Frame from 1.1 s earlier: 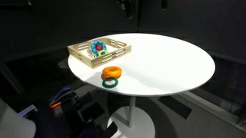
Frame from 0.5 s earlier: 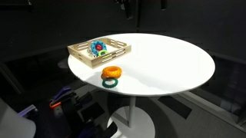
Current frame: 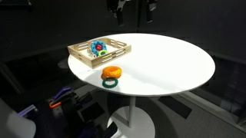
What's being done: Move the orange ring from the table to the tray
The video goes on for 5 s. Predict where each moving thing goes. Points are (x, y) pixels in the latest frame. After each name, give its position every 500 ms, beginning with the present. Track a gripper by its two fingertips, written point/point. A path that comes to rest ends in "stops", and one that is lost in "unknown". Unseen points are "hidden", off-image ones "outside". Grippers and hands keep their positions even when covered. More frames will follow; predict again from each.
orange ring: (112, 72) (112, 72) (112, 72) (112, 72) (113, 72) (116, 70) (117, 58) (116, 51) (114, 49) (112, 47) (109, 46)
wooden tray: (99, 52) (99, 52) (99, 52) (99, 52) (99, 52) (99, 52) (99, 52) (98, 52) (97, 52) (93, 51) (90, 51)
blue and red rattle: (98, 48) (98, 48) (98, 48) (98, 48) (98, 48) (98, 48) (98, 48) (98, 48) (97, 48) (95, 48) (91, 47)
gripper: (149, 22)/(123, 26) (136, 49)/(115, 47) (128, 67)/(111, 62) (127, 74)/(112, 69) (122, 79)/(114, 75) (122, 73)/(119, 73) (123, 59)/(122, 59) (120, 50)/(119, 50) (118, 52)/(116, 51) (116, 50)/(115, 49) (114, 48)/(113, 48)

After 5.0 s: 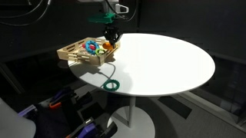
orange ring: (109, 46) (105, 44) (108, 41) (105, 39) (101, 45) (103, 46) (104, 46) (103, 47) (102, 48) stops
wooden tray: (90, 51) (85, 50) (84, 50) (85, 50) (85, 50) (88, 50) (90, 49) stops
gripper: (114, 48)/(113, 48) (110, 46)/(109, 46) (112, 43)/(111, 43) (110, 41)/(109, 41) (105, 43)/(102, 42) (110, 49)/(100, 48) (112, 53)/(101, 52) (112, 53)/(101, 52) (113, 49)/(102, 48) (113, 40)/(102, 39) (117, 31)/(105, 31)

